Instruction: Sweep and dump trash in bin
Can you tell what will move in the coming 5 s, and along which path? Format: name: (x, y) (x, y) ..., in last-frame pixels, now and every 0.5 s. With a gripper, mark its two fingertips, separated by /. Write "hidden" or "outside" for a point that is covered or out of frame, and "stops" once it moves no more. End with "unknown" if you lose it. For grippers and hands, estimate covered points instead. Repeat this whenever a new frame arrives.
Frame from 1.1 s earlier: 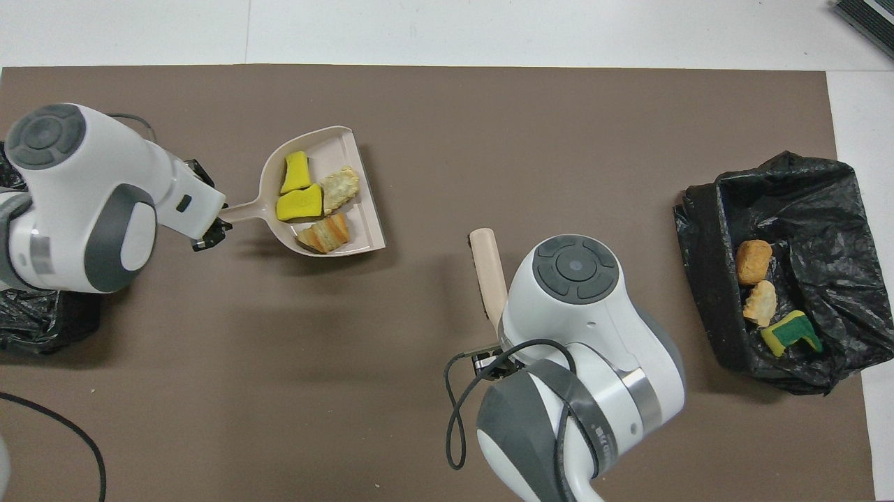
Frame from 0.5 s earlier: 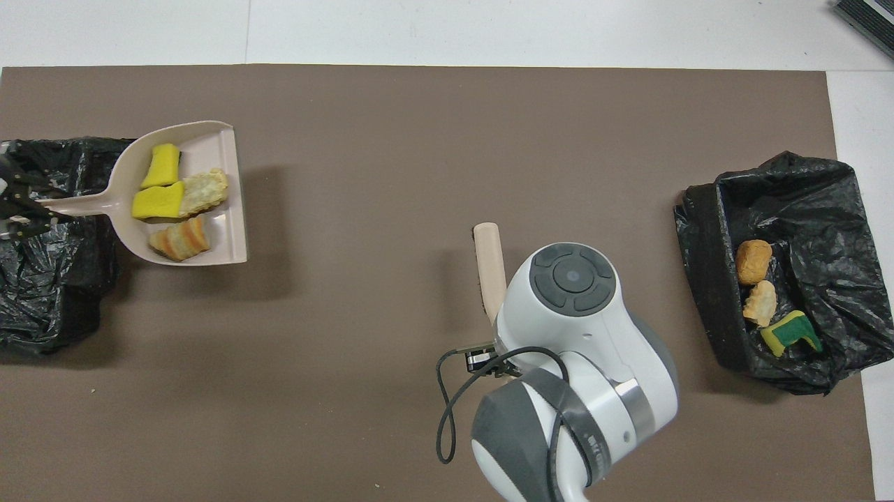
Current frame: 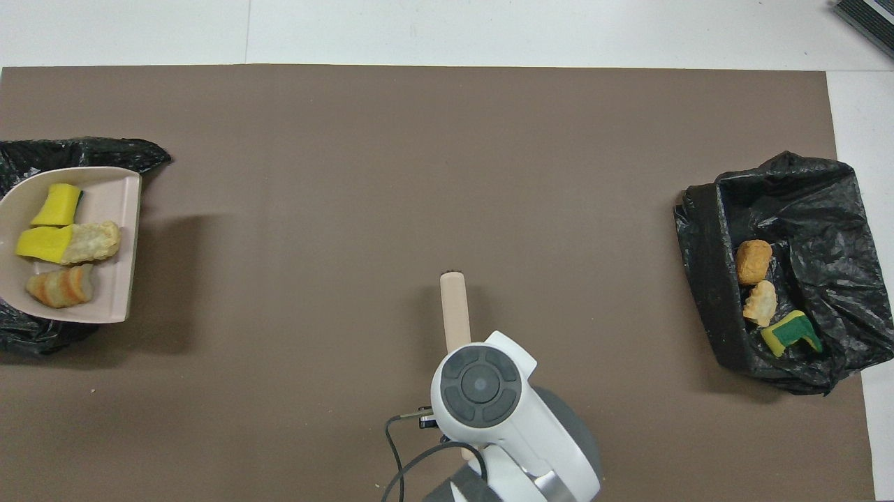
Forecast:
beige dustpan: (62, 244) (3, 248) hidden hidden hidden hidden (55, 216) (146, 197) (277, 201) (350, 204) (407, 208)
beige hand brush: (461, 358) (454, 407) stops
yellow sponge piece: (57, 205) hidden hidden hidden (0, 198) (0, 198) hidden hidden hidden hidden (0, 198)
yellow sponge piece: (45, 243) hidden hidden hidden (1, 236) (1, 236) hidden hidden hidden hidden (1, 236)
pale bread piece: (92, 241) (17, 247) hidden hidden (22, 305) (22, 305) (22, 305) (22, 305) hidden hidden (22, 305)
orange-striped bread piece: (60, 286) (0, 289) hidden (13, 250) (33, 240) (34, 240) hidden hidden hidden hidden (34, 240)
robot's left gripper: outside outside outside outside outside outside outside (66, 270)/(43, 257) (239, 285)/(215, 279) (340, 287)/(317, 284) (404, 280)/(383, 278)
robot's right gripper: (476, 413)/(460, 415) (468, 469)/(453, 471) (467, 469)/(452, 470) (481, 450)/(446, 453) (523, 358)/(467, 349) (648, 268)/(579, 257) (746, 254)/(663, 243) (760, 233)/(676, 220) (785, 236)/(703, 221) (797, 245)/(716, 231) (795, 250)/(714, 236)

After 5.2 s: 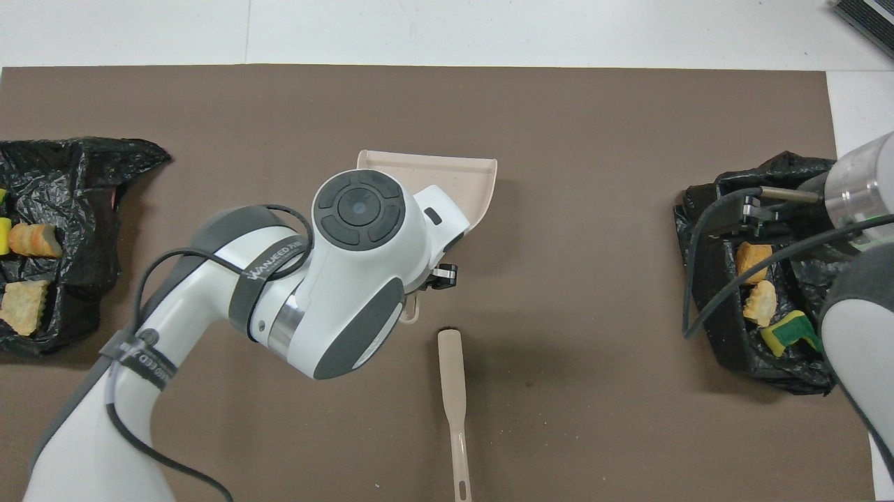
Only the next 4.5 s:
robot's left gripper: (421, 280)/(401, 278) (439, 282)/(420, 281) (441, 284)/(421, 284) (413, 244)/(358, 251) (318, 201)/(258, 207) (224, 199)/(160, 197) (182, 206)/(114, 202) (178, 203)/(109, 198) (122, 198)/(46, 195) (83, 229)/outside

